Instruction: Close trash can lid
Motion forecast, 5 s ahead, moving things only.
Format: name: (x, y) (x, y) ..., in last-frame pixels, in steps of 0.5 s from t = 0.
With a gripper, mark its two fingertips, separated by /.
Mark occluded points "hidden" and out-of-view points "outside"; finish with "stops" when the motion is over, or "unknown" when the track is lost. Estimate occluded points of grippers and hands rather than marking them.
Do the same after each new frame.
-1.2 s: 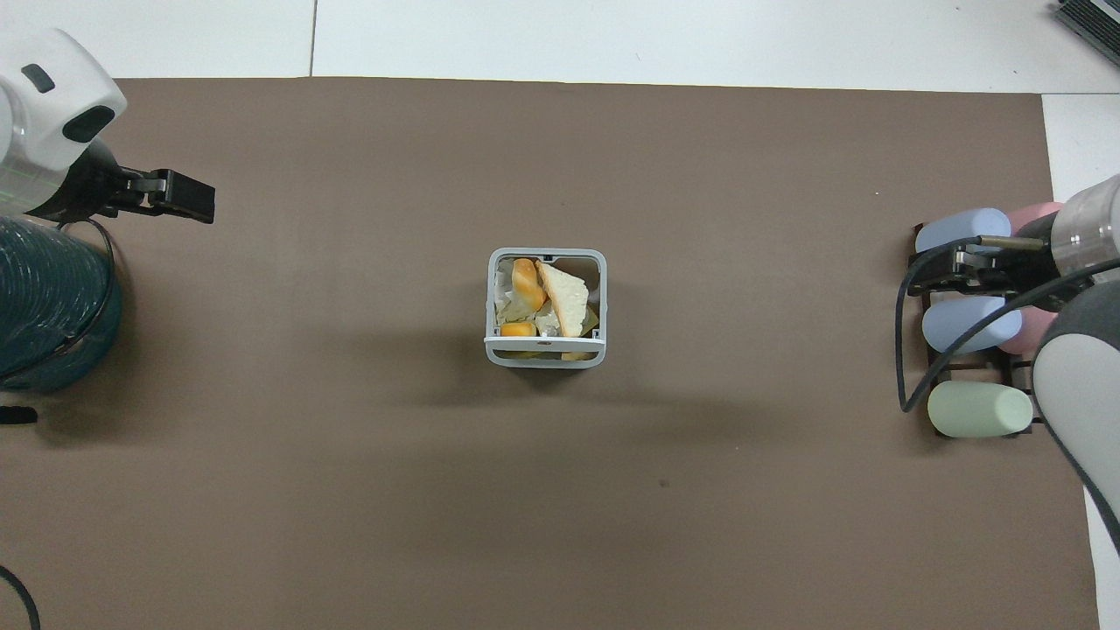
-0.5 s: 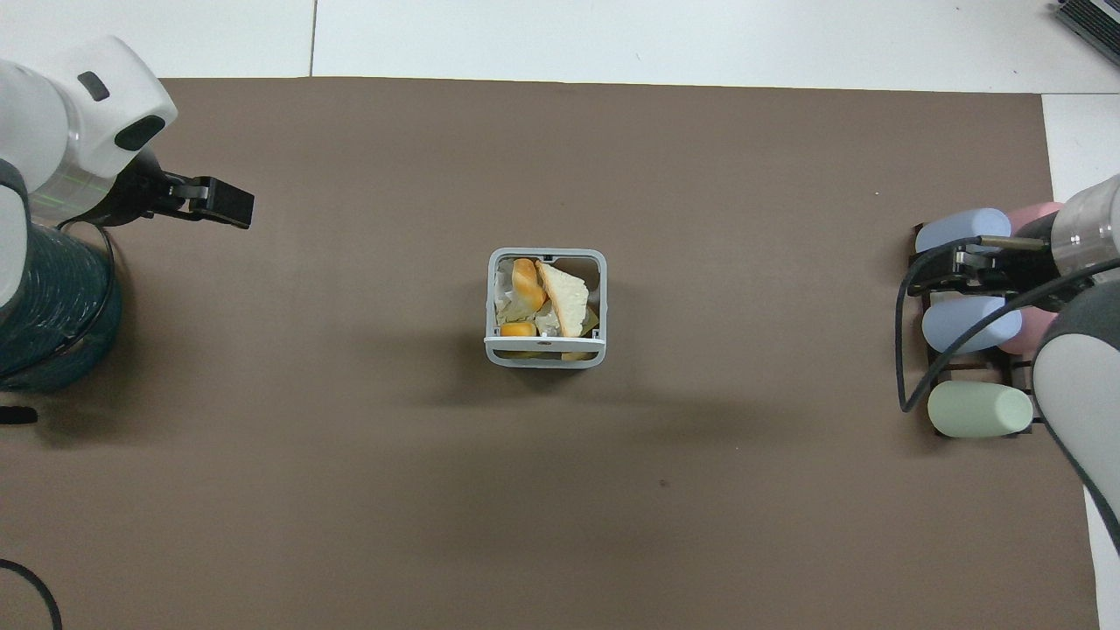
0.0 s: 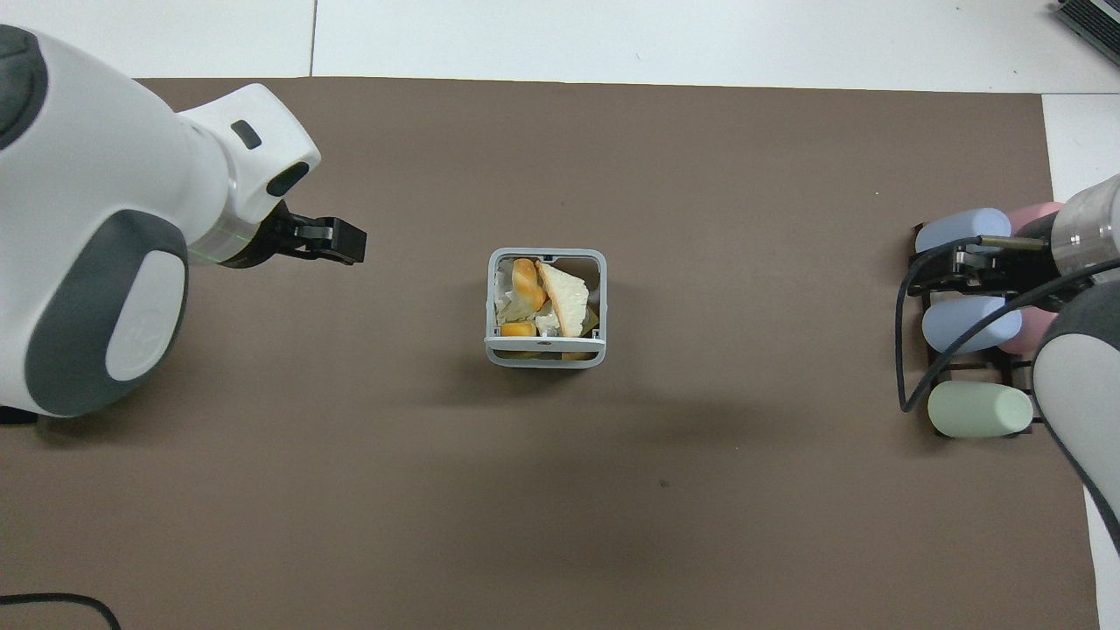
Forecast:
white trash can lid: (544, 347) (544, 347) (545, 346) (549, 340) (548, 323) (547, 312) stops
robot's left gripper: (346, 251)/(258, 243) (454, 305)/(373, 306) (501, 335)/(457, 335) (517, 320)/(498, 321) (536, 306)/(520, 306) (544, 286)/(530, 287) (554, 272)/(542, 273) (556, 268)/(544, 269) stops

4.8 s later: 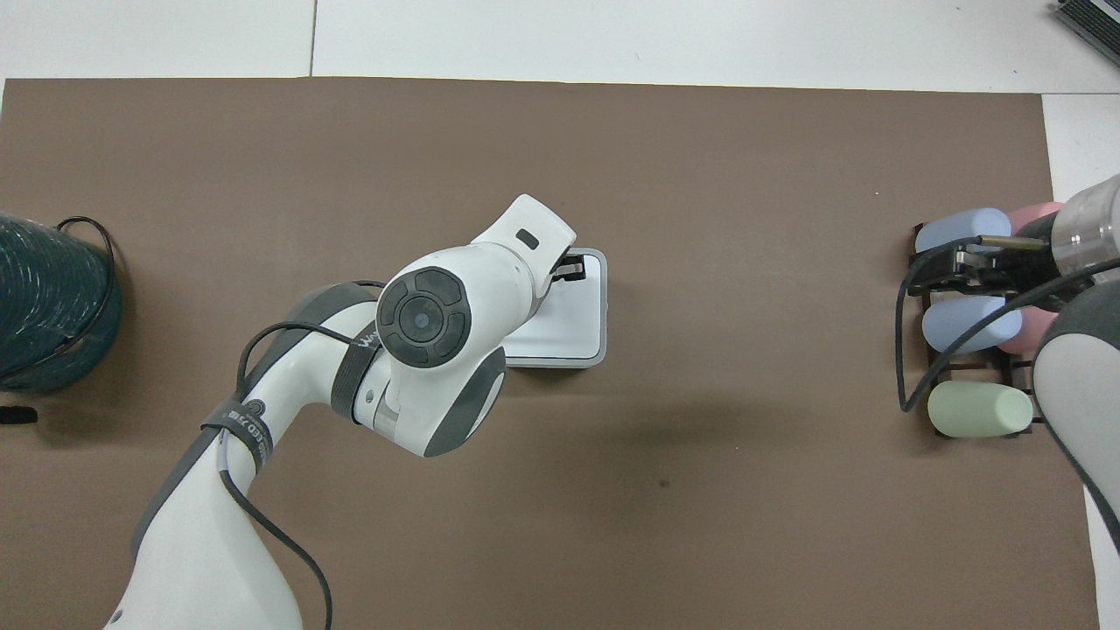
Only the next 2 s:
robot's left gripper: (553, 260)/(541, 261) (528, 253)/(516, 255) (387, 208)/(372, 210) (200, 203)/(180, 204) (151, 204)/(81, 205)

